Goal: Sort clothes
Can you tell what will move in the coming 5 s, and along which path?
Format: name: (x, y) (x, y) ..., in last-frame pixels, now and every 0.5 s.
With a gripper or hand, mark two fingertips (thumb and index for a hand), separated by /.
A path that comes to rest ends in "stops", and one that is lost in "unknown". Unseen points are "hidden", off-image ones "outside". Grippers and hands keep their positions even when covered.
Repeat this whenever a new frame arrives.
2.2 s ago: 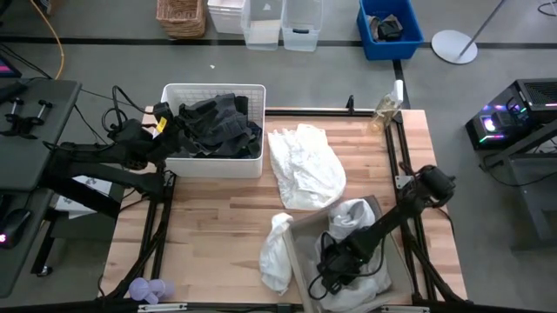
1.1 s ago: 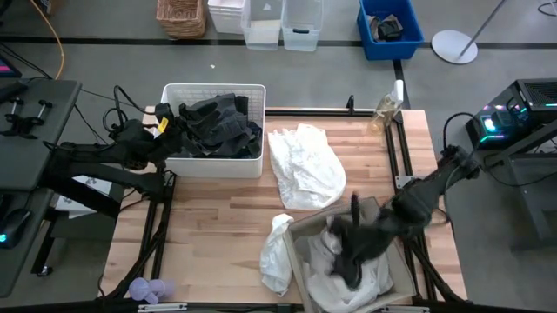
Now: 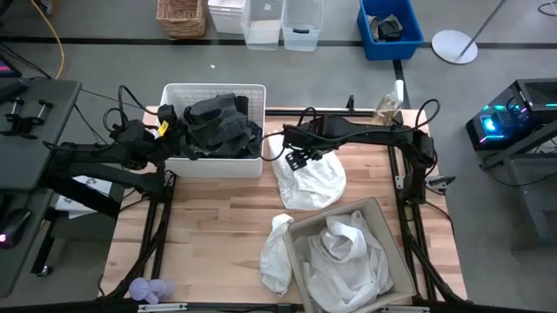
grey fabric box: (349, 260) (349, 260) (349, 260) (349, 260) (349, 260) (349, 260) (349, 259) (351, 242) (357, 206) (356, 197) (356, 197)
large white garment: (305, 167) (305, 167) (309, 171) (323, 170) (335, 146) (341, 191) (346, 236) (350, 237) (355, 204) (356, 196) (356, 196)
small white garment: (277, 255) (277, 255) (277, 255) (277, 255) (277, 255) (277, 255) (277, 255) (280, 240) (291, 198) (291, 186) (291, 186)
off-white shirt: (347, 262) (347, 262) (347, 262) (347, 262) (347, 262) (347, 262) (347, 262) (347, 243) (351, 208) (347, 200) (347, 200)
robot's left gripper: (221, 111)/(221, 118) (222, 113)/(221, 121) (222, 113)/(221, 121) (221, 110)/(220, 117) (218, 104)/(219, 111) stops
robot's right gripper: (302, 159)/(317, 151) (303, 163)/(319, 156) (299, 182)/(311, 174) (321, 173)/(322, 171) (346, 142)/(348, 141) (363, 229)/(364, 227) (342, 274)/(343, 271) (348, 214)/(350, 213) (355, 180)/(357, 180) (345, 177)/(359, 173) (289, 137)/(299, 130)

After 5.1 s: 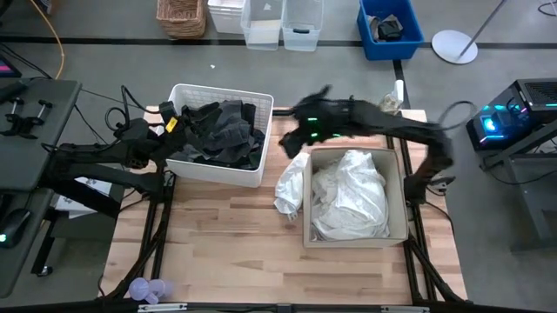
small white garment: (291, 186) (291, 186) (285, 186) (285, 186) (285, 186) (282, 189) (282, 190) (302, 136) (341, 143) (342, 186) (339, 189)
robot's right gripper: (281, 144)/(290, 136) (284, 164)/(288, 152) (289, 174)/(290, 162) (288, 148)/(292, 135) (296, 159)/(301, 149) (290, 170)/(294, 160) (293, 168)/(293, 167) (305, 129)/(305, 129) (350, 119)/(350, 119) (348, 161)/(348, 161) (354, 186)/(355, 185)

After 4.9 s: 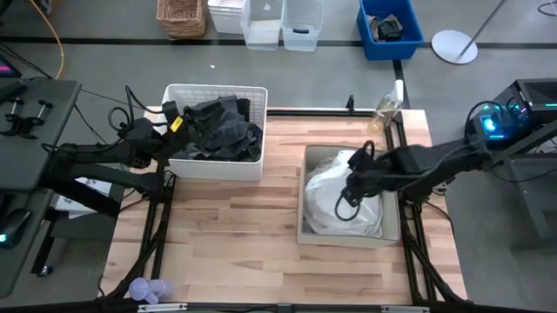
grey fabric box: (348, 197) (348, 197) (348, 197) (346, 190) (339, 172) (327, 155) (320, 149) (317, 147) stops
large white garment: (348, 192) (348, 192) (348, 192) (346, 186) (338, 167) (326, 149) (318, 142) (315, 138) stops
small white garment: (339, 189) (339, 191) (339, 191) (338, 185) (331, 166) (320, 148) (312, 142) (310, 138) stops
robot's left gripper: (221, 103)/(224, 108) (221, 103)/(224, 108) (221, 103)/(224, 108) (221, 103)/(224, 108) (221, 103)/(224, 108) (223, 106)/(227, 111) (221, 105)/(224, 111) (218, 104)/(222, 110) (219, 105)/(223, 110) (221, 108)/(225, 114) (238, 164)/(237, 173)
robot's right gripper: (356, 180)/(356, 180) (341, 198)/(349, 190) (354, 192)/(357, 190) (333, 165)/(333, 165) (328, 131)/(328, 131) (296, 132)/(296, 132) (297, 99)/(297, 99) (303, 117)/(306, 115) (318, 148)/(327, 137) (318, 184)/(318, 183) (322, 192)/(322, 192)

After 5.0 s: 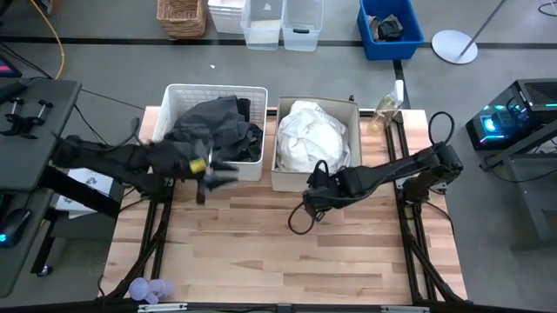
robot's left gripper: (238, 164)/(237, 173) (230, 186)/(230, 186) (236, 169)/(236, 169) (244, 186)/(244, 186) (235, 178)/(235, 178) (229, 182)/(229, 182) stops
robot's right gripper: (322, 192)/(322, 192) (322, 171)/(322, 171) (323, 170)/(323, 170) (318, 188)/(318, 188) (337, 164)/(337, 164) (346, 167)/(346, 167) (364, 184)/(364, 184) (344, 184)/(344, 184) (349, 187)/(349, 187) (351, 191)/(351, 191) (345, 201)/(345, 201)

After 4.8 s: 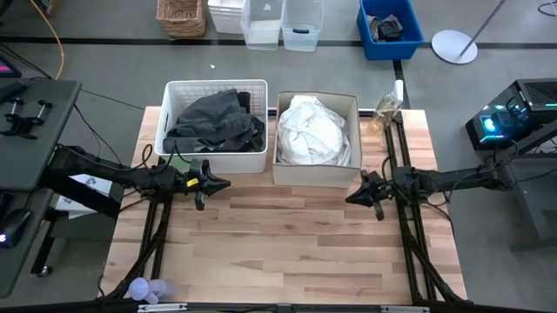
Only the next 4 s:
human hand: outside outside outside outside outside outside (0, 245)/(6, 231) (0, 217)/(10, 210) (0, 220)/(11, 212)

